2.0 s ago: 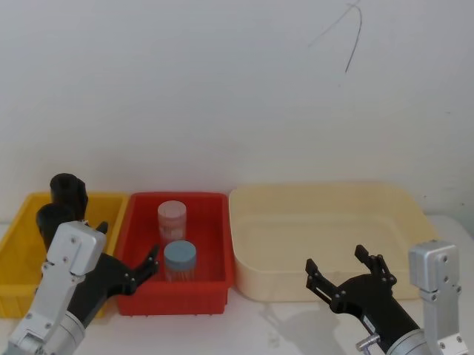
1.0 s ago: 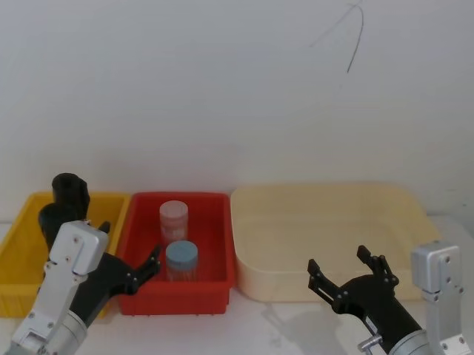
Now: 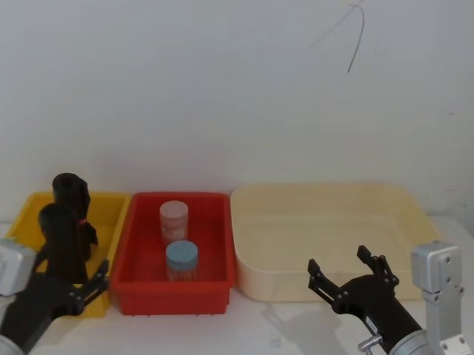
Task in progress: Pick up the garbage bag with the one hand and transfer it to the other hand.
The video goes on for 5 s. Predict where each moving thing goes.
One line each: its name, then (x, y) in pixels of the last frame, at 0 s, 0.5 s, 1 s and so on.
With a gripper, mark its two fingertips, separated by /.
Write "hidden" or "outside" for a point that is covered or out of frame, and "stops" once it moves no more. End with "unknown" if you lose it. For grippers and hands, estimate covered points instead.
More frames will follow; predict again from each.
black garbage bag roll: (64, 249) (64, 249) (64, 249) (64, 249) (64, 248) (71, 210) (77, 171) (117, 160) (153, 160) (172, 165) (178, 166)
robot's left gripper: (59, 242)/(111, 262) (19, 248)/(73, 263) (30, 238)/(80, 250) (45, 230)/(91, 241) (59, 229)/(87, 235) (67, 213)/(90, 219) (72, 149)/(95, 154) (113, 131)/(134, 136) (158, 140)/(177, 146) (176, 143)/(195, 150) (181, 144)/(200, 151)
robot's right gripper: (311, 261)/(358, 247) (311, 261)/(358, 247) (311, 261)/(358, 247) (311, 261)/(358, 247) (311, 261)/(358, 247) (311, 261)/(358, 247) (311, 261)/(358, 247) (311, 261)/(358, 247) (311, 261)/(358, 247) (299, 256)/(345, 239) (255, 241)/(298, 219)

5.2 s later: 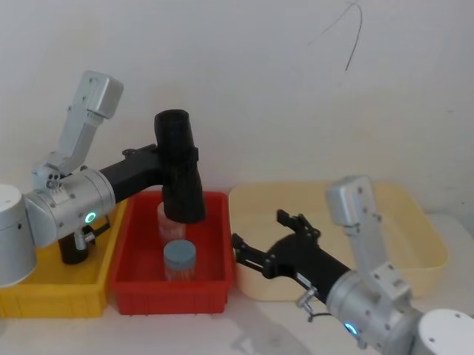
black garbage bag roll: (179, 166) (180, 166) (181, 166) (182, 166) (184, 166) (184, 166) (184, 166) (184, 166) (182, 167) (189, 164) (221, 153)
robot's left gripper: (182, 145)/(200, 151) (183, 145)/(202, 152) (183, 145)/(202, 152) (183, 145)/(202, 152) (183, 145)/(202, 152) (183, 145)/(202, 152) (183, 145)/(202, 152) (183, 145)/(202, 152) (183, 145)/(202, 152) (177, 142)/(209, 154) (165, 141)/(205, 155)
robot's right gripper: (237, 237)/(280, 213) (204, 230)/(246, 201) (186, 227)/(227, 193) (174, 228)/(213, 191) (171, 219)/(210, 183) (170, 216)/(208, 182) (164, 205)/(203, 174) (165, 194)/(194, 172) (168, 189)/(189, 174) (174, 186)/(195, 172) (210, 170)/(232, 159)

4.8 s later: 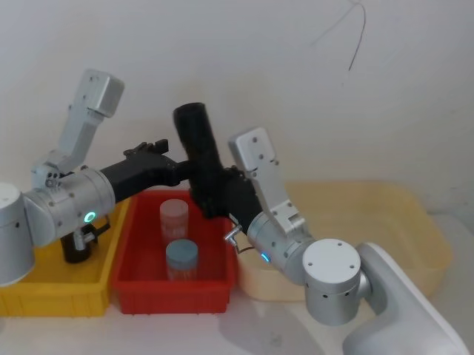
black garbage bag roll: (201, 158) (248, 152) (281, 172) (298, 219) (305, 237) hidden hidden (305, 237) stops
robot's left gripper: (170, 142)/(210, 157) (151, 138)/(192, 151) (114, 150)/(157, 160) (93, 164)/(136, 172) (86, 168)/(130, 176) stops
robot's right gripper: (192, 177)/(214, 165) (238, 164)/(261, 155) (277, 179)/(300, 170) (298, 194)/(339, 179) (303, 188)/(348, 173) (274, 208)/(316, 188) (226, 231)/(264, 203) (171, 247)/(205, 214) (164, 252)/(196, 220) (173, 258)/(203, 226) (176, 262)/(204, 230)

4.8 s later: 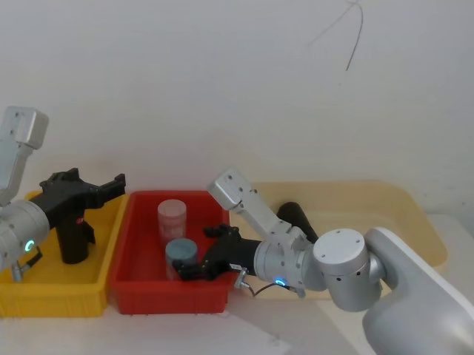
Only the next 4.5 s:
toothpick jar with blue lid: (181, 260) (183, 258) (183, 257) (184, 257) (204, 254) (237, 250) (270, 246) (277, 248) (268, 254) (262, 258)
robot's left gripper: (84, 170)/(128, 177) (84, 170)/(128, 177) (84, 170)/(128, 177) (84, 170)/(128, 177) (84, 170)/(128, 177) (84, 170)/(128, 177) (84, 170)/(128, 177) (84, 170)/(128, 177) (102, 176)/(144, 187) (140, 195)/(177, 212)
robot's right gripper: (176, 263)/(205, 230) (172, 259)/(201, 227) (166, 261)/(194, 229) (167, 255)/(187, 234) (168, 244)/(189, 226) (207, 187)/(231, 174) (277, 154)/(303, 147) (302, 169)/(341, 158) (284, 183)/(326, 168) (273, 184)/(318, 167)

